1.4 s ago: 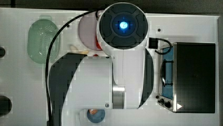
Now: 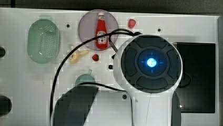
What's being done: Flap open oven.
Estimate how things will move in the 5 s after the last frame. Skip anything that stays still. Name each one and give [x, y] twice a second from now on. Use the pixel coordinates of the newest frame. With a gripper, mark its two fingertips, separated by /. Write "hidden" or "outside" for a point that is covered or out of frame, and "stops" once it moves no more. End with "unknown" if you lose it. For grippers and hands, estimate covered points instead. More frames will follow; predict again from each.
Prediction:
blue oven door with black handle: hidden [167, 72] [167, 72] [167, 72] [167, 72] [167, 72] [167, 72] [165, 72] [159, 72] [150, 71] [148, 71]
gripper: [129, 76]/[124, 70] [142, 84]/[135, 79] [168, 81]/[162, 78] [185, 77]/[179, 76] [174, 80]/[168, 79] [175, 77]/[169, 76] [176, 76]/[170, 76] [169, 75]/[163, 75] [157, 71]/[152, 71] [139, 72]/[135, 72] [134, 75]/[130, 76]

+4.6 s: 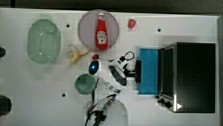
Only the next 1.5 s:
gripper: [136, 75]/[132, 75] [134, 75]/[130, 75] [129, 71]/[125, 69] [123, 63]/[118, 59]

